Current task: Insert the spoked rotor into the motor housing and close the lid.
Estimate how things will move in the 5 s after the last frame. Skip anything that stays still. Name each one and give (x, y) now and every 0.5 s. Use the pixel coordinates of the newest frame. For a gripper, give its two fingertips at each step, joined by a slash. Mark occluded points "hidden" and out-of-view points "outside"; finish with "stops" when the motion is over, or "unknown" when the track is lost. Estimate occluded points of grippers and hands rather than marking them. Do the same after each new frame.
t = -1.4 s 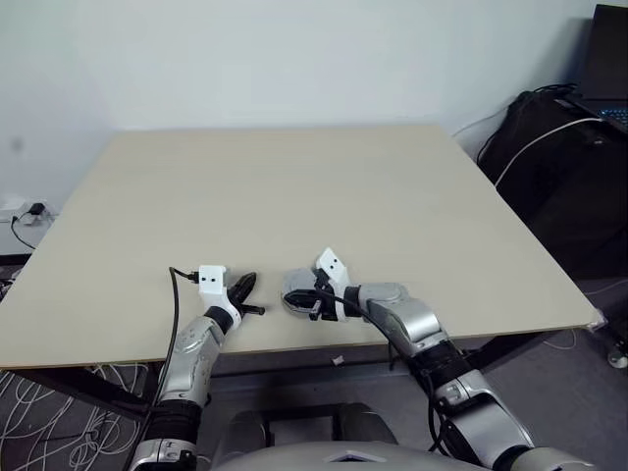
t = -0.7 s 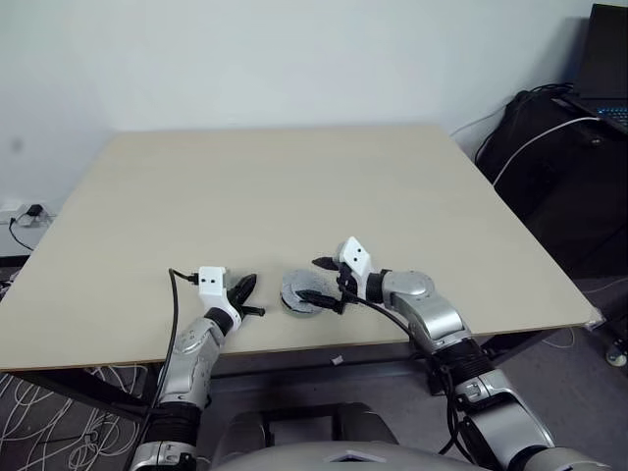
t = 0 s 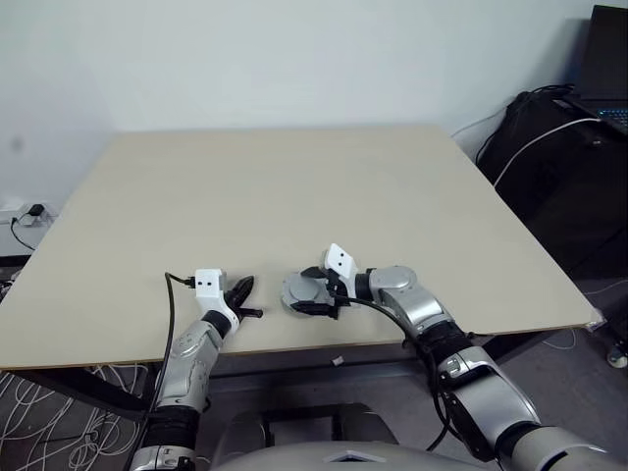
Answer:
left gripper: (252, 276)/(254, 277) (251, 275)/(253, 276) (250, 275)/(252, 276) (251, 275)/(253, 276) (257, 276)/(259, 277) (260, 285)/(262, 287) (265, 290)/(267, 291) (269, 293)/(271, 295) stops

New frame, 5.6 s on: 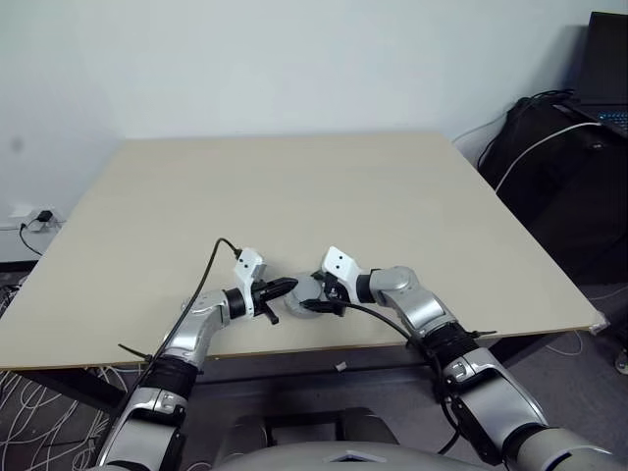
left gripper: (296, 280)/(298, 282) (311, 283)/(312, 286) (313, 284)/(314, 287) (315, 285)/(315, 287) (317, 285)/(318, 287) (316, 285)/(317, 287) (315, 286)/(316, 289) (315, 286)/(316, 289) (314, 284)/(315, 287) stops
right gripper: (299, 303)/(310, 275) (300, 303)/(311, 276) (310, 308)/(321, 278) (327, 325)/(337, 292) (339, 283)/(358, 263) (329, 279)/(339, 285) (318, 282)/(336, 295) (310, 284)/(329, 299) (312, 284)/(327, 301) stops

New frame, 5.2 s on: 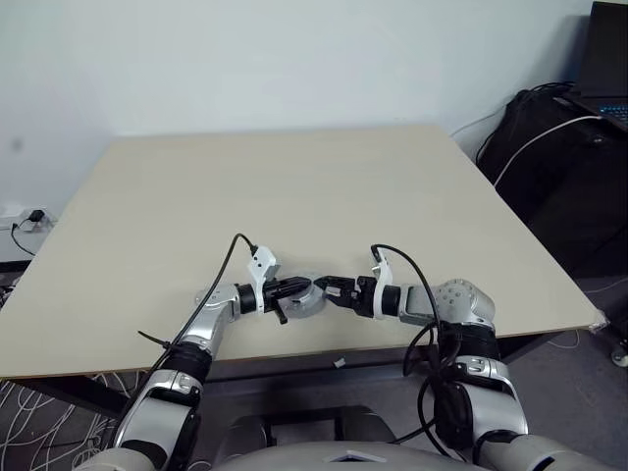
left gripper: (311, 280)/(312, 283) (308, 280)/(309, 283) (308, 284)/(309, 287) (305, 281)/(306, 283) (301, 278)/(302, 280) (301, 277)/(302, 279) (299, 277)/(300, 279) stops
right gripper: (314, 282)/(323, 295) (307, 285)/(321, 300) (305, 286)/(320, 305) (308, 288)/(318, 303) (311, 291)/(318, 301) (311, 294)/(318, 303) (303, 291)/(315, 304) (294, 289)/(313, 306) (297, 290)/(311, 304) stops

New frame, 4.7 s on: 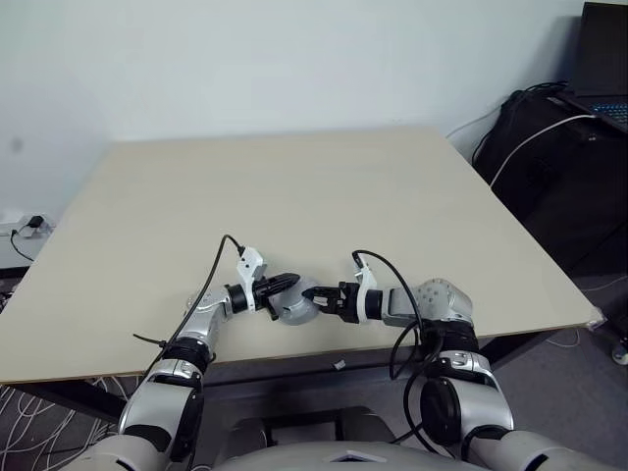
round grey lid: (295, 297) (293, 295) (290, 288) (292, 262) (288, 240) (282, 246) (274, 255) (272, 260) (274, 265) (265, 268) (240, 268)
grey motor housing: (295, 302) (293, 300) (290, 293) (292, 267) (288, 246) (283, 252) (275, 261) (273, 266) (275, 271) (266, 274) (241, 273)
left gripper: (299, 275)/(300, 278) (295, 274)/(296, 276) (295, 260)/(296, 262) (282, 267)/(284, 268) (271, 269)/(269, 278) (267, 254)/(265, 271) (273, 241)/(270, 265) (271, 244)/(269, 267) (268, 251)/(267, 272) (259, 254)/(258, 274) (232, 255)/(234, 275)
right gripper: (301, 293)/(311, 303) (300, 290)/(310, 301) (298, 283)/(308, 294) (302, 258)/(311, 270) (299, 237)/(308, 251) (293, 243)/(303, 258) (286, 252)/(298, 266) (284, 252)/(296, 270) (284, 246)/(298, 271) (308, 251)/(322, 273) (326, 257)/(341, 277)

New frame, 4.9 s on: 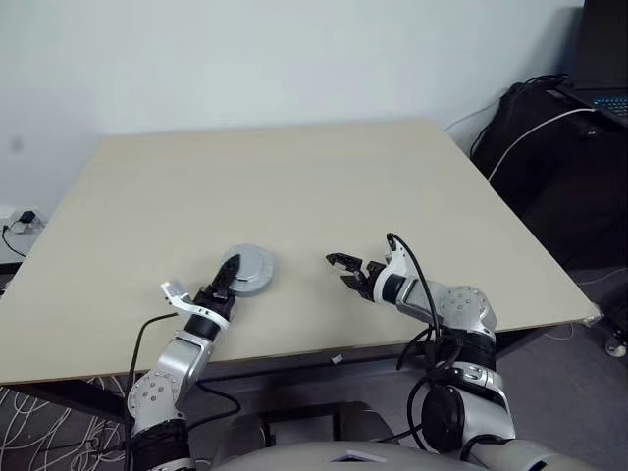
round grey lid: (246, 267) (214, 270) (189, 273) (191, 278) (192, 285) (193, 287) (196, 286) stops
grey motor housing: (247, 273) (215, 276) (190, 278) (192, 283) (193, 290) (194, 291) (197, 291) stops
left gripper: (238, 254)/(240, 275) (205, 259)/(208, 278) (178, 261)/(183, 282) (182, 263)/(187, 289) (206, 281)/(207, 304) (258, 287)/(251, 305) (249, 278)/(257, 294) (239, 270)/(263, 283) (232, 262)/(266, 273) (233, 257)/(267, 268) (237, 257)/(270, 270)
right gripper: (326, 257)/(341, 277) (327, 259)/(342, 278) (327, 260)/(343, 280) (326, 262)/(342, 282) (324, 263)/(340, 282) (322, 264)/(339, 283) (328, 269)/(348, 276) (333, 274)/(357, 269) (336, 274)/(364, 259) (339, 268)/(369, 250) (344, 267)/(375, 248)

